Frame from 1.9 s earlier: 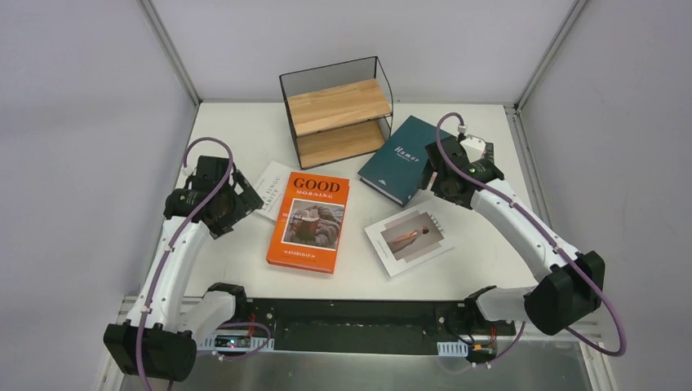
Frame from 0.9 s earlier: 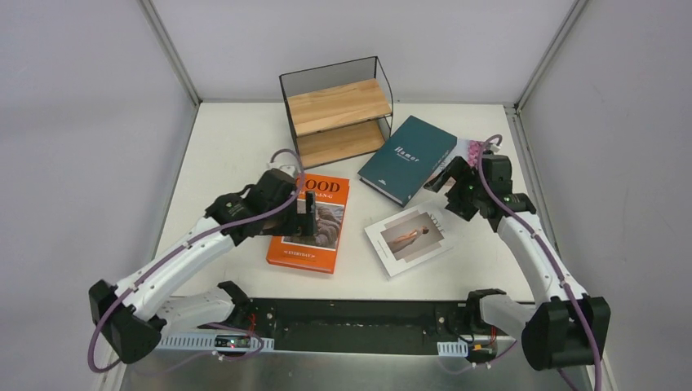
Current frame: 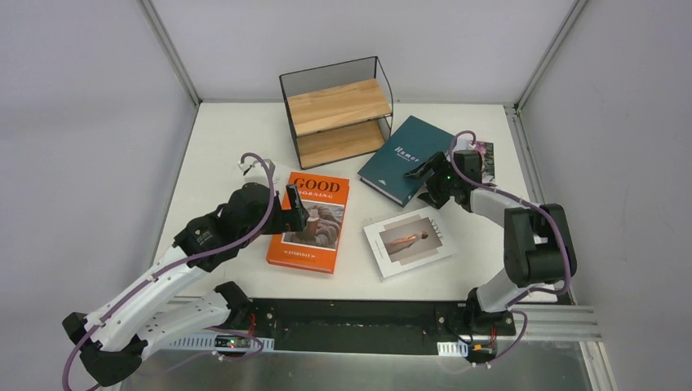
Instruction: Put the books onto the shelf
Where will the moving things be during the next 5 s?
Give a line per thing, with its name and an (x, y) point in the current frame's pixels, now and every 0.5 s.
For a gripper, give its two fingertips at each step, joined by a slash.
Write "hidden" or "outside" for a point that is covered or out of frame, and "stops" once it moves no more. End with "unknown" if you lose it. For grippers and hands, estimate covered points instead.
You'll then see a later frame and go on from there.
teal Humor book: (408, 160) (408, 160) (410, 159) (415, 164) (414, 162) (373, 152) (366, 114) (354, 97) (343, 92) (341, 88) (344, 96)
robot's left gripper: (275, 213)/(307, 212) (277, 220)/(309, 218) (277, 224)/(309, 221) (277, 224)/(309, 222) (276, 211)/(309, 209) (256, 209)/(290, 202) (238, 218)/(270, 206) (238, 222)/(270, 209) (235, 225)/(267, 212) (231, 230)/(263, 216) (234, 231)/(266, 218)
robot's right gripper: (406, 175)/(419, 195) (400, 171)/(411, 191) (404, 179)/(409, 192) (418, 180)/(421, 189) (425, 182)/(429, 191) (375, 179)/(380, 186) (354, 131)/(359, 141) (342, 111)/(344, 122) (328, 105)/(331, 117) (322, 99)/(326, 116) (329, 111)/(334, 140)

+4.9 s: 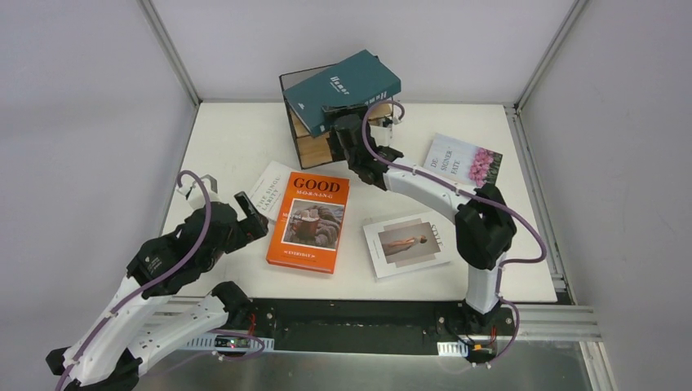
teal Humor book: (342, 93) (359, 120) (359, 113) (356, 109) (352, 107) (365, 141) (369, 149) (369, 149) (369, 149) (369, 149) (368, 160)
robot's left gripper: (233, 232)/(265, 218) (235, 232)/(268, 219) (238, 232)/(271, 219) (240, 230)/(273, 217) (240, 230)/(273, 217) (242, 229)/(275, 217) (290, 201)/(324, 203) (284, 211)/(315, 212) (276, 220)/(306, 219) (275, 223)/(306, 221) (280, 225)/(310, 225)
robot's right gripper: (326, 109)/(331, 138) (344, 131)/(354, 155) (332, 128)/(346, 148) (331, 126)/(348, 143) (312, 105)/(331, 120) (318, 118)/(339, 131) (402, 161)/(427, 176) (399, 116)/(418, 142) (376, 120)/(391, 146) (373, 122)/(388, 148) (386, 146)/(390, 154)

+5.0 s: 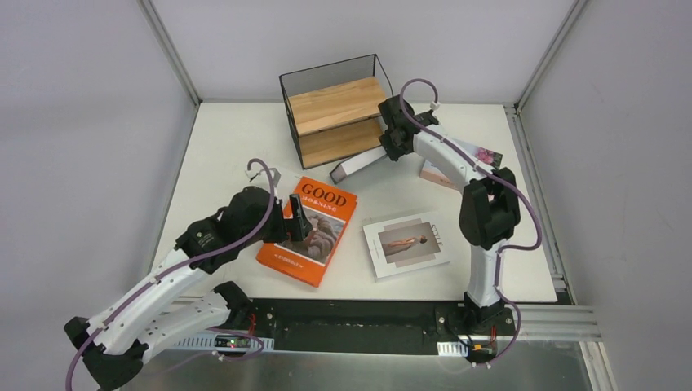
teal Humor book: (368, 161) (379, 161) (383, 175) (376, 178) (374, 179) (372, 180) (365, 179) (354, 165) (338, 137) (344, 112) (355, 110)
robot's left gripper: (281, 226)/(311, 225) (293, 204)/(324, 213) (326, 192)/(347, 219) (334, 192)/(350, 224) (330, 179)/(346, 213) (338, 182)/(351, 213) (342, 192)/(343, 195) (333, 187)/(336, 190) (320, 156)/(324, 156) (330, 134)/(332, 132) (339, 133)/(340, 131)
robot's right gripper: (387, 147)/(391, 153) (403, 142)/(407, 150) (408, 158)/(414, 167) (395, 161)/(401, 170) (389, 165)/(395, 173) (381, 167)/(387, 176) (374, 162)/(390, 184) (410, 146)/(432, 171) (404, 170)/(415, 191) (392, 143)/(388, 160) (378, 129)/(370, 145)

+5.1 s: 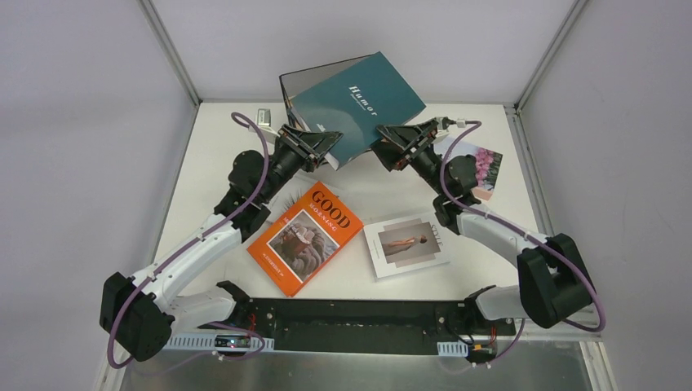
teal Humor book: (358, 110) (358, 112) (372, 117) (390, 134) (408, 151) (412, 152) (410, 149) (399, 133) (380, 122) (371, 120) (366, 122)
robot's left gripper: (339, 134)/(340, 132) (339, 137)/(340, 134) (320, 151)/(328, 136) (257, 118)/(285, 99) (282, 121)/(310, 109) (300, 126)/(326, 116) (316, 137)/(343, 130) (286, 135)/(316, 128) (273, 158)/(302, 151) (272, 165)/(301, 159) (272, 167)/(301, 161)
robot's right gripper: (377, 125)/(370, 140) (374, 122)/(370, 131) (386, 125)/(384, 132) (416, 147)/(417, 155) (416, 159)/(419, 166) (420, 161)/(422, 168) (418, 156)/(419, 164) (408, 136)/(408, 145) (389, 126)/(389, 136) (381, 125)/(381, 134) (375, 129)/(375, 138)

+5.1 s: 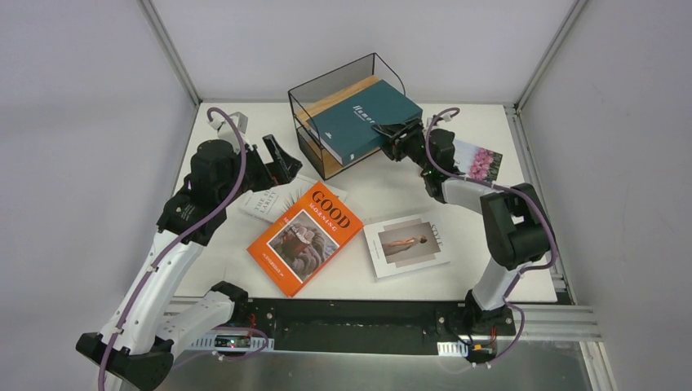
teal Humor book: (364, 122) (357, 115) (357, 118) (356, 117) (351, 113) (347, 107) stops
robot's left gripper: (271, 168)/(300, 162) (268, 167)/(297, 161) (267, 169)/(296, 163) (267, 170)/(296, 163) (266, 171)/(295, 165) (264, 173)/(293, 166) (264, 174)/(293, 167) (267, 179)/(296, 171) (250, 179)/(281, 169) (238, 185)/(270, 174) (241, 189)/(272, 177)
robot's right gripper: (373, 127)/(373, 136) (362, 117)/(365, 131) (361, 130)/(370, 154) (362, 125)/(371, 148) (354, 112)/(363, 132) (346, 115)/(354, 130) (352, 121)/(364, 140) (429, 126)/(432, 132) (371, 139)/(371, 139) (361, 128)/(361, 128) (364, 143)/(373, 150)

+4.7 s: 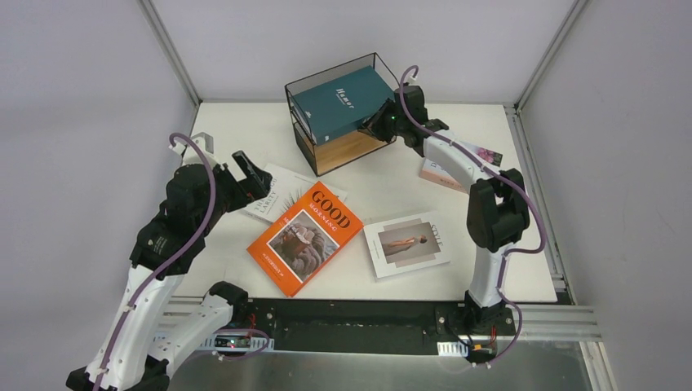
orange Good Morning book: (306, 238) (306, 238) (305, 239) (296, 251) (295, 253) (297, 250) (296, 248) (302, 248) (311, 246) (314, 240) (325, 236)
robot's left gripper: (238, 185)/(270, 174) (252, 199)/(283, 189) (267, 222)/(296, 211) (267, 223)/(296, 212) (270, 231)/(297, 220) (279, 241)/(304, 229) (281, 235)/(306, 224) (276, 219)/(303, 211) (276, 214)/(303, 208) (277, 215)/(305, 210) (285, 208)/(313, 205)
robot's right gripper: (360, 129)/(360, 129) (368, 158)/(386, 170) (351, 201)/(366, 212) (337, 218)/(350, 226) (334, 226)/(351, 232) (331, 233)/(344, 237) (332, 232)/(340, 236) (336, 230)/(343, 233) (346, 230)/(354, 232) (350, 225)/(357, 227) (362, 223)/(369, 225)

